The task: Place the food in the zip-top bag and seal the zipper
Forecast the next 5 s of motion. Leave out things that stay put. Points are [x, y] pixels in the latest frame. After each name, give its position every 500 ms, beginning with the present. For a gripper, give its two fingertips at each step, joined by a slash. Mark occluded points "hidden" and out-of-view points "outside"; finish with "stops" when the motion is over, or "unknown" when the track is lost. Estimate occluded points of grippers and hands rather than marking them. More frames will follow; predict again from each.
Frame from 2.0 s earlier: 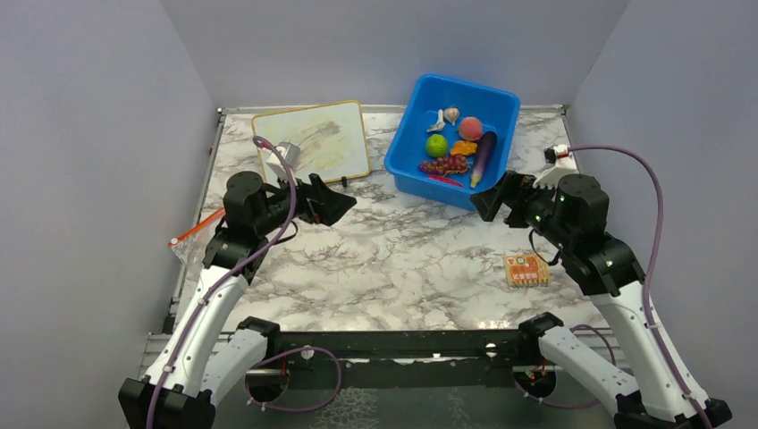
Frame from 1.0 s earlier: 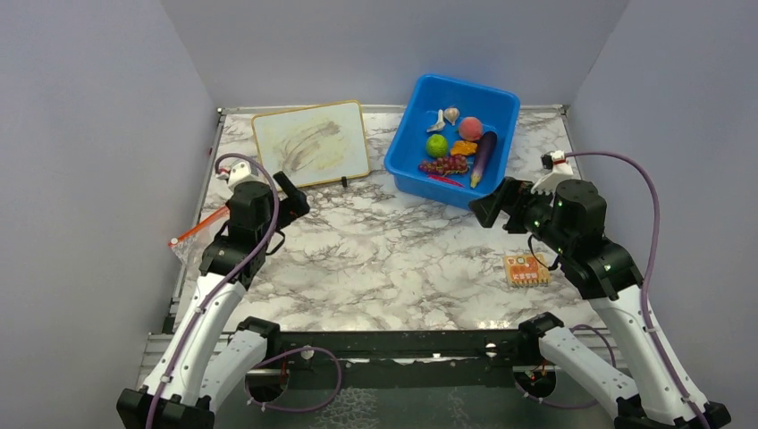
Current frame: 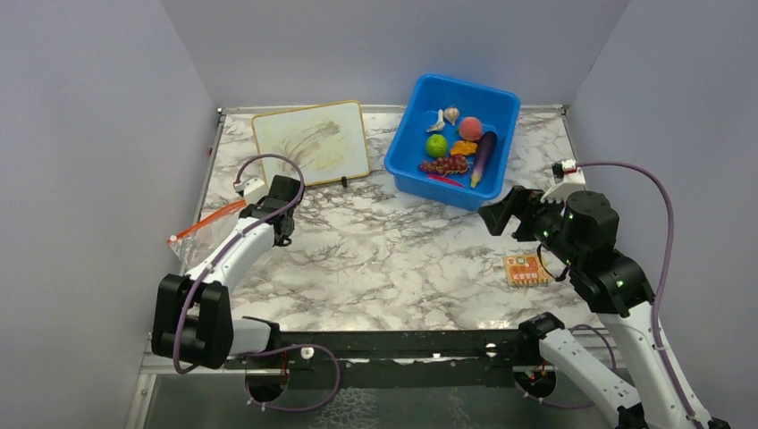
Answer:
clear zip-top bag with orange zipper: [210, 241] [232, 242] [313, 226] [362, 232] [368, 235] [367, 243] [372, 235] [385, 229] [380, 256] [377, 263] [376, 264]
robot's left gripper: [267, 238]/[273, 234] [277, 224]/[277, 224] [331, 216]/[331, 216] [353, 219]/[353, 219] [358, 224]/[358, 224] [361, 232]/[361, 232] [359, 231]/[360, 233] [336, 201]/[356, 209] [343, 215]/[363, 212] [348, 224]/[367, 220] [363, 235]/[374, 233]
robot's right gripper: [482, 207]/[514, 209] [480, 208]/[512, 210] [463, 210]/[486, 209] [439, 205]/[454, 198] [417, 195]/[428, 188] [387, 214]/[393, 204] [397, 203]/[398, 202] [405, 192]/[406, 190] [390, 244]/[390, 243] [386, 259]/[386, 257] [384, 264]/[384, 262]

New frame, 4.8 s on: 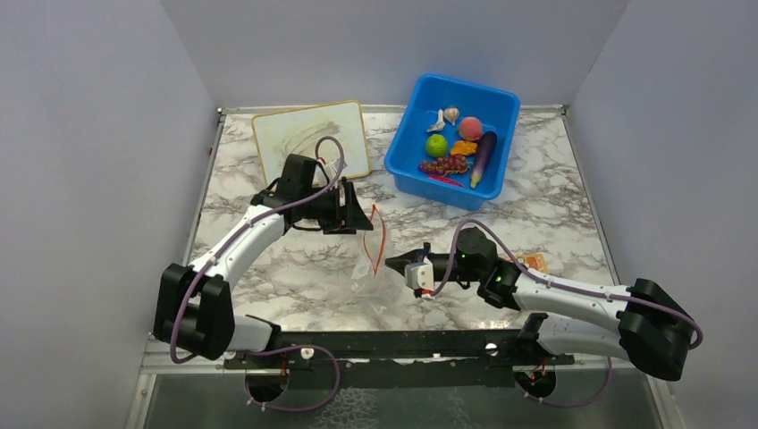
clear zip-top bag with orange zipper: [375, 264] [377, 263] [362, 234] [352, 214] [359, 227] [364, 232] [369, 234] [369, 237] [357, 236] [351, 235] [350, 234]
robot's left gripper: [358, 230]/[372, 226] [369, 232]/[369, 232] [359, 197]/[359, 197] [356, 193]/[356, 193] [364, 211]/[364, 211] [353, 206]/[353, 206] [343, 211]/[349, 214] [354, 230]/[360, 233] [347, 224]/[347, 224] stops
robot's right gripper: [385, 263]/[384, 261] [384, 263]/[383, 262] [381, 237]/[383, 231] [366, 217]/[386, 205] [356, 218]/[372, 216] [388, 216]/[390, 216] [394, 226]/[395, 225] [388, 226]/[390, 226] [381, 230]/[388, 228] [362, 178]/[387, 167] [421, 138]/[446, 132]

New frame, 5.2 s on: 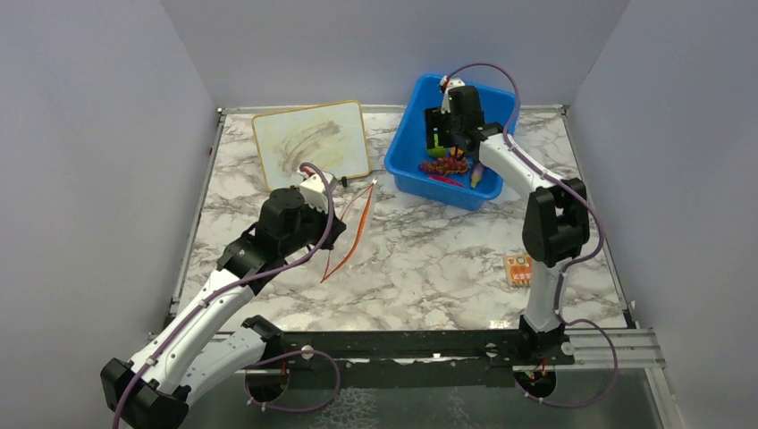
green lime: [437, 146] [437, 146] [435, 147] [438, 150] [443, 154] [435, 167] [406, 194] [385, 209] [378, 219] stops
robot's left gripper: [345, 224]/[345, 224] [344, 224]/[344, 224] [343, 224]/[343, 224] [342, 224]/[342, 224] [340, 223]/[340, 223] [340, 219]/[340, 219] [352, 217]/[352, 217] [362, 220]/[362, 220] [366, 220]/[366, 220] [367, 220]/[367, 220] [369, 226]/[369, 226]
robot's right gripper: [426, 140]/[451, 136] [422, 141]/[446, 138] [424, 144]/[446, 139] [427, 146]/[444, 142] [436, 145]/[455, 141] [444, 149]/[463, 147] [415, 180]/[429, 176] [386, 207]/[395, 203] [379, 213]/[388, 211] [382, 215]/[394, 213] [377, 206]/[387, 205]

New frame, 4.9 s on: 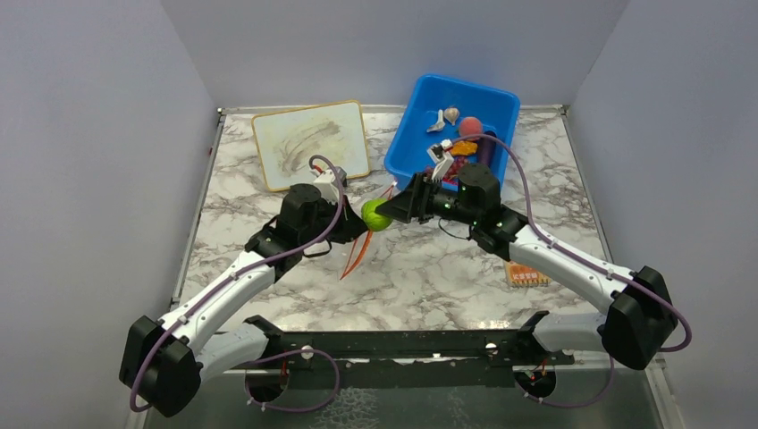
clear zip-top bag with orange zipper: [359, 236] [355, 239] [353, 241] [354, 241] [353, 239] [360, 242] [367, 245] [372, 247] [374, 247] [368, 244] [357, 233]
green lime: [377, 214] [377, 219] [379, 223] [380, 221] [384, 219] [386, 234] [389, 248] [394, 256] [385, 252] [367, 259] [345, 255]
robot's left gripper: [369, 225]/[369, 225] [367, 229]/[367, 229] [366, 225]/[366, 225] [370, 225]/[370, 225] [369, 227]/[369, 227] [382, 242]/[382, 242] [385, 238]/[385, 238] [387, 234]/[387, 234] [387, 232]/[387, 232] [383, 231]/[383, 231] [367, 219]/[367, 219]
robot's right gripper: [378, 208]/[388, 207] [374, 211]/[385, 211] [379, 215]/[390, 216] [378, 216]/[391, 218] [386, 211]/[396, 214] [394, 242]/[402, 241] [392, 249]/[399, 248] [395, 249]/[404, 250] [390, 223]/[401, 225] [391, 210]/[407, 208] [389, 162]/[406, 155]

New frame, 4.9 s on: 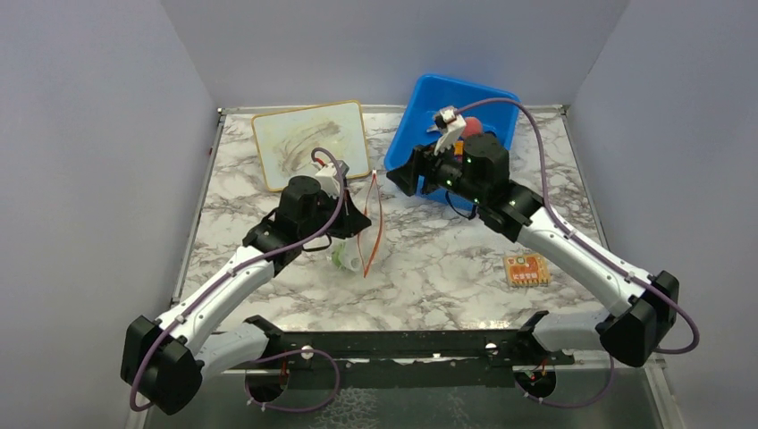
white oyster mushroom: [437, 122] hidden [437, 122] [437, 122] [437, 122] [437, 122] [442, 122] [451, 122] [452, 136] [432, 167] [402, 195]
robot's left gripper: [370, 221]/[370, 221] [356, 222]/[356, 222] [354, 224]/[355, 224] [354, 224]/[354, 224] [354, 224]/[354, 224] [353, 224]/[354, 224] [351, 222]/[351, 222] [350, 222]/[350, 222] [352, 221]/[352, 221] [358, 219]/[358, 219] [365, 216]/[365, 216]
robot's right gripper: [389, 172]/[406, 165] [413, 141]/[427, 140] [432, 133]/[441, 137] [438, 126]/[445, 133] [435, 126]/[440, 133] [437, 125]/[438, 127] [442, 128]/[443, 129] [453, 122]/[453, 122] [456, 138]/[457, 139] [444, 175]/[445, 175] [408, 207]/[409, 206]

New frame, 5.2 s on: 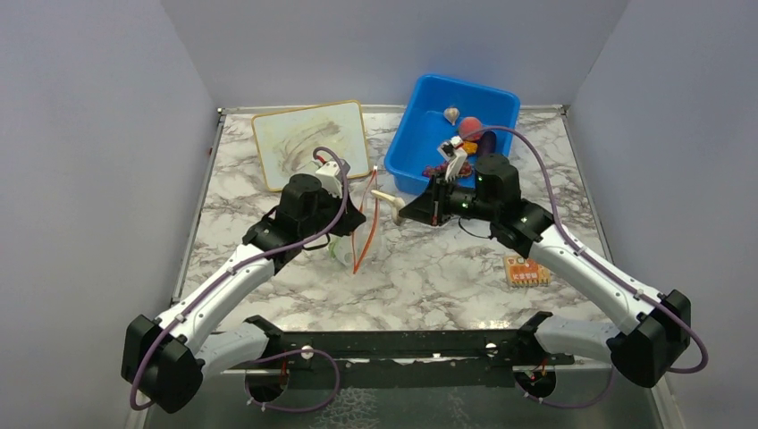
clear zip-top bag with orange zipper: [354, 229] [357, 224] [362, 222] [368, 220] [372, 223] [375, 224] [371, 223] [361, 220] [358, 224] stops
green lime: [341, 249] [341, 243] [349, 238] [361, 235] [366, 238] [370, 243] [366, 240] [354, 235] [352, 240] stops
white oyster mushroom: [391, 204] [387, 210] [383, 208] [378, 201] [378, 203] [374, 227] [370, 221] [363, 214] [361, 219] stops
robot's left gripper: [365, 217]/[365, 217] [364, 214]/[364, 214] [368, 202]/[368, 202] [370, 207]/[370, 207] [373, 212]/[373, 212] [374, 213]/[374, 213] [366, 210]/[366, 210] [351, 206]/[351, 206] [349, 217]/[349, 217] stops
robot's right gripper: [400, 212]/[401, 212] [398, 221]/[399, 221] [389, 213]/[390, 213] [379, 203]/[380, 203] [384, 200]/[385, 200] [382, 198]/[391, 200] [380, 182]/[391, 177] [399, 149]/[418, 141] [434, 133]/[458, 125] [448, 128]/[471, 118] [460, 132]/[482, 122]

